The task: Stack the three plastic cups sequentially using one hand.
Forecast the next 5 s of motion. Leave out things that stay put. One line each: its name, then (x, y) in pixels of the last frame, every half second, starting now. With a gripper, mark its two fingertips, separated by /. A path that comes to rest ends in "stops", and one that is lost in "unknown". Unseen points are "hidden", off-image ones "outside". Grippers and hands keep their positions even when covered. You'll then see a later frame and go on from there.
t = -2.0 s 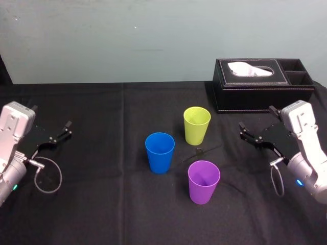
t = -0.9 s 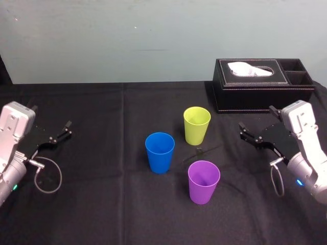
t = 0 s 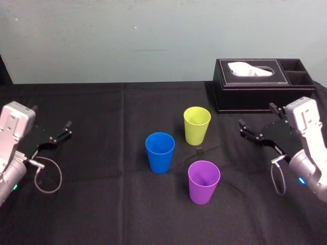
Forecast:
robot's right gripper: (240, 118)/(268, 104) (246, 118)/(274, 100) (250, 130)/(275, 110) (245, 157)/(267, 131) (245, 181)/(263, 152) (230, 199)/(247, 170) (221, 203)/(237, 175) (212, 202)/(229, 174) (207, 199)/(224, 172) (201, 195)/(219, 169) (196, 191)/(214, 167)

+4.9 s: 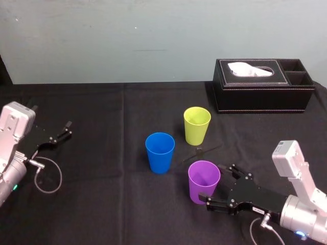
purple plastic cup: (203, 182) (203, 182) (203, 182) (203, 182) (206, 171) (213, 142) (219, 114) (214, 102) (209, 101) (206, 99) (203, 101)
robot's right gripper: (197, 192)/(215, 167) (191, 190)/(209, 166) (192, 188)/(209, 167) (193, 186)/(207, 169) (194, 185)/(208, 168) (203, 160)/(219, 142) (208, 114)/(226, 101) (203, 101)/(220, 89) (198, 101)/(216, 89) (195, 99)/(212, 87) (191, 101)/(208, 90)

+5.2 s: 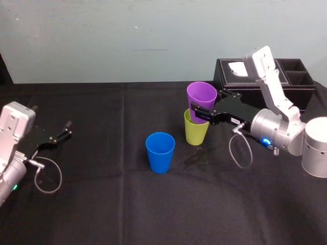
purple plastic cup: (201, 102) (200, 106) (199, 111) (198, 116) (196, 121) stops
robot's right gripper: (191, 102)/(208, 90) (190, 105)/(207, 94) (189, 107)/(206, 97) (188, 108)/(207, 96) (187, 109)/(209, 95) (194, 108)/(217, 92) (192, 142)/(212, 121) (180, 170)/(199, 148) (172, 173)/(191, 152) (163, 165)/(183, 145) (156, 162)/(175, 142)

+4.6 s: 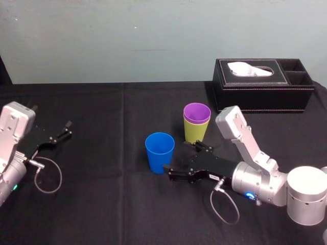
blue plastic cup: (160, 152) (160, 152) (160, 152) (160, 152) (160, 152) (161, 150) (166, 141) (179, 115) (193, 98) (200, 94) (201, 95)
robot's right gripper: (161, 165)/(181, 144) (156, 161)/(175, 141) (151, 158)/(170, 138) (147, 157)/(166, 137) (148, 155)/(164, 139) (150, 154)/(163, 139) (155, 145)/(170, 130) (168, 116)/(184, 102) (182, 95)/(198, 83) (189, 92)/(206, 81) (190, 94)/(206, 83)

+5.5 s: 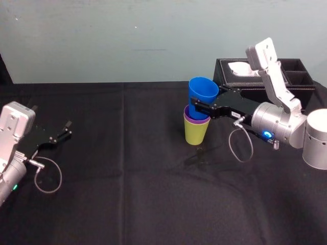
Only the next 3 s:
blue plastic cup: (202, 98) (201, 101) (199, 111) (197, 118) stops
robot's right gripper: (191, 96)/(207, 86) (190, 100)/(206, 91) (188, 102)/(209, 89) (187, 103)/(210, 89) (195, 104)/(219, 90) (219, 106)/(243, 93) (235, 122)/(259, 109)

